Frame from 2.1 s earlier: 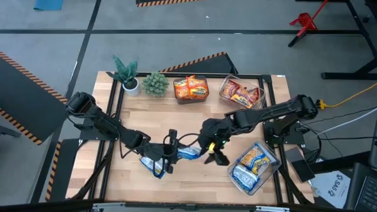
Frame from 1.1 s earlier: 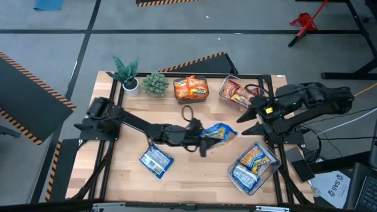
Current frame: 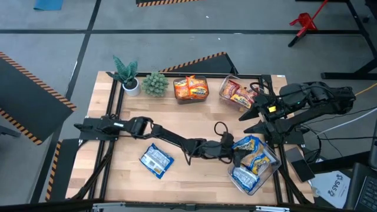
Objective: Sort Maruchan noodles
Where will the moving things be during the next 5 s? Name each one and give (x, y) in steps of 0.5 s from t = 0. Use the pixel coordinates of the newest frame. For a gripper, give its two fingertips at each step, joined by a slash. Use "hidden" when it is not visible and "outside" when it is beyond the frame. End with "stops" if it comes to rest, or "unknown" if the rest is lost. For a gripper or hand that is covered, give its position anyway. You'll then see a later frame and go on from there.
blue noodle packet: (247, 147) (248, 152) (246, 162) (244, 172) (244, 173) (244, 173) (245, 174) stops
robot's left gripper: (249, 147)/(252, 151) (248, 152)/(251, 156) (246, 157)/(251, 164) (248, 153)/(252, 159) (245, 153)/(247, 158) (247, 152)/(246, 157) (246, 157)/(243, 163) (244, 159)/(241, 165) (242, 163)/(238, 168) (236, 165)/(230, 169) (232, 161)/(224, 164)
robot's right gripper: (244, 132)/(240, 121) (243, 132)/(239, 120) (243, 131)/(239, 120) (249, 147)/(249, 137) (255, 170)/(254, 158) (247, 179)/(248, 167) (247, 175)/(248, 172) (262, 181)/(262, 181) (256, 183)/(256, 183) (249, 183)/(249, 183) (248, 185)/(249, 184)

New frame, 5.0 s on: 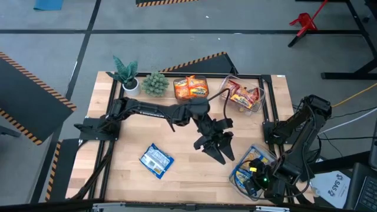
robot's left gripper: (232, 161)/(224, 164) (233, 154)/(225, 157) (231, 152)/(223, 154) (226, 152)/(217, 153) (208, 153)/(193, 154) (160, 123)/(164, 136) (140, 120)/(147, 130) (144, 135)/(151, 141) (147, 142)/(152, 147) (150, 148)/(155, 153) (156, 153)/(159, 158)
robot's right gripper: (248, 185)/(249, 184) (249, 185)/(255, 182) (244, 177)/(247, 175) (246, 180)/(246, 180) (247, 182)/(247, 182) (241, 178)/(241, 177) (235, 178)/(238, 172) stops

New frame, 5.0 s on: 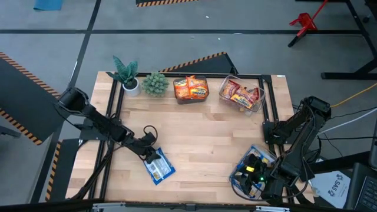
blue noodle packet: (158, 166) (159, 168) (172, 154) (188, 141) (194, 138) (195, 136) (197, 136) (202, 140) (210, 145) (234, 150) (255, 149)
robot's left gripper: (156, 153)/(159, 158) (159, 157)/(160, 158) (172, 148)/(172, 148) (185, 130)/(185, 130) (190, 128)/(191, 128) (191, 126)/(191, 126) (191, 127)/(191, 127) (191, 135)/(191, 136) (203, 142)/(203, 143) (229, 148)/(229, 149) (249, 145)/(250, 145)
robot's right gripper: (233, 176)/(237, 170) (232, 177)/(236, 171) (228, 177)/(231, 170) (212, 155)/(216, 148) (201, 151)/(204, 144) (196, 141)/(200, 134) (197, 137)/(198, 136) (203, 148)/(203, 146) (226, 164)/(228, 154) (266, 175)/(268, 166) (271, 178)/(273, 171)

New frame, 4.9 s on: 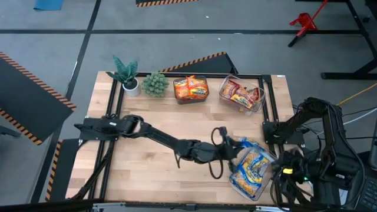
blue noodle packet: (254, 148) (256, 151) (258, 153) (260, 155) (259, 161) (259, 162) (258, 162) (257, 162) (255, 162) stops
robot's left gripper: (247, 144)/(248, 144) (255, 148)/(255, 149) (258, 146)/(258, 147) (259, 150)/(259, 151) (260, 155)/(260, 156) (261, 150)/(260, 151) (260, 156)/(259, 158) (258, 162)/(255, 168) (256, 173)/(253, 180) (249, 180)/(248, 187) (233, 168)/(236, 174)
robot's right gripper: (270, 178)/(273, 171) (271, 178)/(273, 171) (270, 177)/(272, 170) (267, 176)/(270, 169) (266, 178)/(268, 171) (265, 180)/(267, 172) (264, 179)/(267, 172) (264, 179)/(266, 171) (258, 183)/(261, 177) (254, 180)/(258, 174) (250, 173)/(255, 168)

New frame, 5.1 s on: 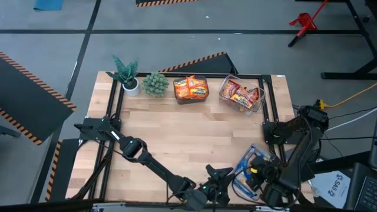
robot's left gripper: (233, 168)/(235, 174) (234, 157)/(236, 162) (232, 151)/(236, 157) (217, 131)/(224, 139) (180, 122)/(189, 131) (130, 105)/(137, 118) (113, 118)/(106, 132) (126, 104)/(123, 113) (132, 114)/(129, 120) (146, 127)/(144, 133) (146, 133)/(143, 139)
robot's right gripper: (253, 171)/(258, 167) (259, 157)/(265, 154) (251, 159)/(257, 156) (254, 161)/(260, 157) (248, 159)/(253, 154) (243, 148)/(246, 139) (254, 143)/(251, 132) (253, 111)/(251, 104) (251, 113)/(249, 108) (238, 123)/(237, 119) (236, 124)/(235, 119)

